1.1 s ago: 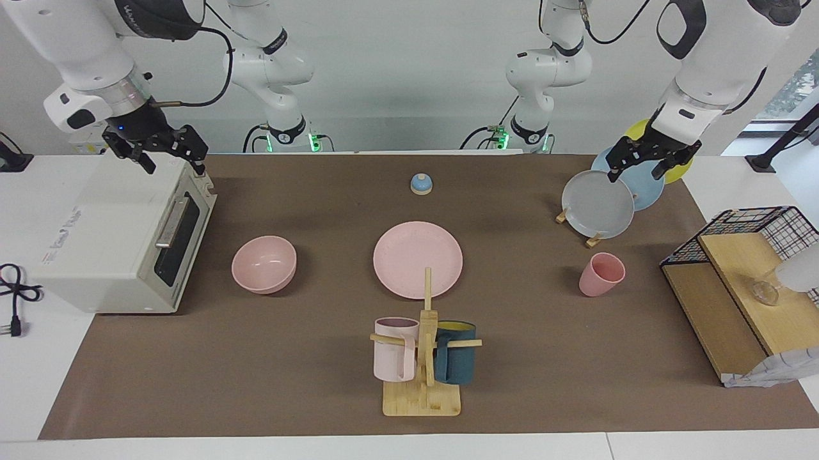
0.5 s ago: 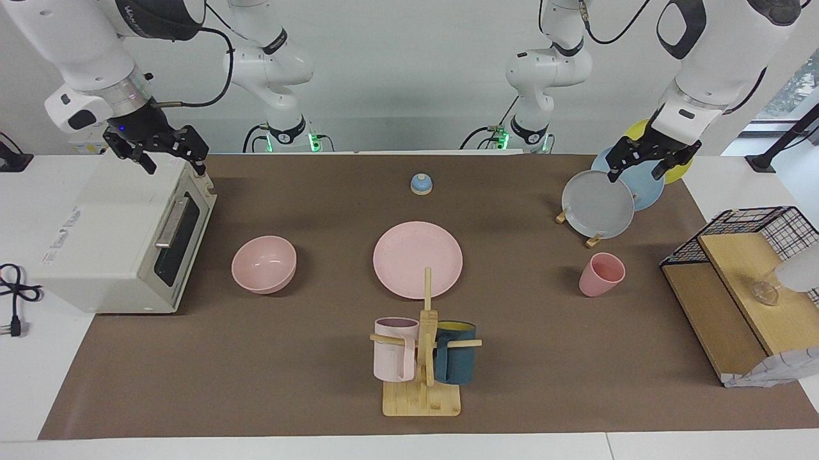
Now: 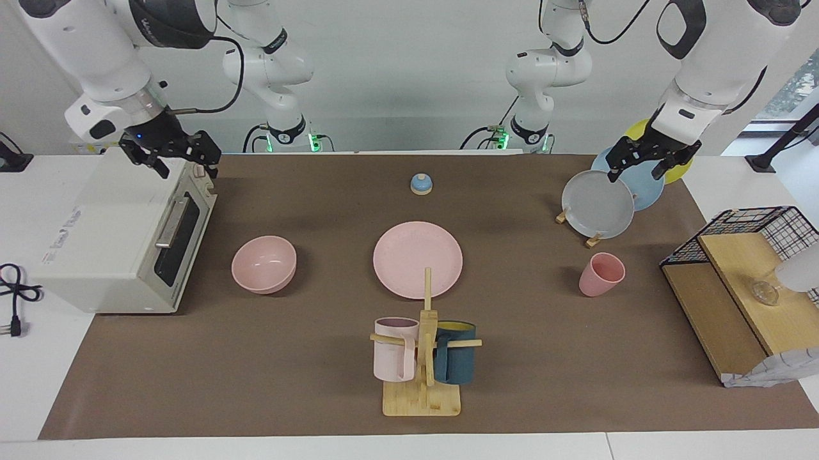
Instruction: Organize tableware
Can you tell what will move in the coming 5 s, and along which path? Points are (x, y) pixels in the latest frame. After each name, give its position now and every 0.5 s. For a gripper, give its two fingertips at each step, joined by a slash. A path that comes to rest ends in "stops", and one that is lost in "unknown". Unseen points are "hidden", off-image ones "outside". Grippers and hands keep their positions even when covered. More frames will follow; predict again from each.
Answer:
pink bowl: (264, 264) (264, 264) (264, 264) (264, 264) (264, 264) (280, 262) (345, 253) (404, 248) (416, 243) (421, 247) (421, 248)
robot's left gripper: (614, 178)/(655, 175) (614, 178)/(655, 175) (614, 178)/(655, 175) (614, 178)/(656, 175) (614, 178)/(656, 175) (615, 188)/(656, 185) (597, 253)/(634, 250) (587, 269)/(622, 265) (580, 269)/(614, 264) (582, 272)/(600, 269) (592, 272)/(594, 271)
robot's right gripper: (170, 178)/(215, 178) (270, 233)/(310, 232) (292, 255)/(329, 255) (285, 259)/(316, 259) (291, 266)/(301, 266) (311, 261)/(313, 261) (400, 264)/(402, 265) (440, 248)/(441, 248) (444, 247)/(446, 247) (445, 254)/(448, 254) (433, 258)/(450, 259)

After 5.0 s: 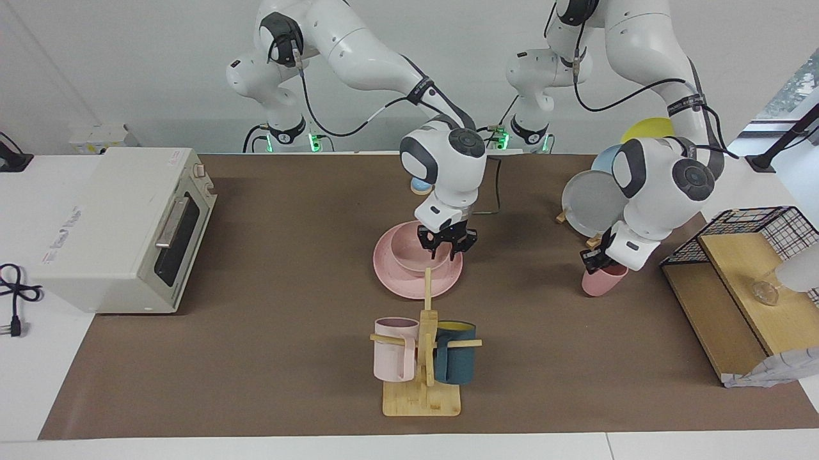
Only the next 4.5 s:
pink cup without handle: (604, 275) (611, 254) (526, 233) (460, 235) (428, 242) (423, 245) stops
robot's left gripper: (592, 271)/(594, 271) (597, 244)/(599, 244) (480, 228)/(482, 227) (418, 237)/(420, 236) (411, 245)/(413, 244) (409, 251)/(411, 250) (399, 254)/(419, 246) (417, 243)/(451, 229) (550, 207)/(586, 195) (602, 177)/(641, 172)
robot's right gripper: (433, 258)/(450, 259) (401, 248)/(425, 252) (225, 201)/(271, 209) (178, 180)/(222, 183) (173, 176)/(217, 179) (158, 176)/(203, 178) (152, 175)/(197, 178) (146, 171)/(191, 174) (152, 172)/(197, 174) (152, 172)/(197, 174)

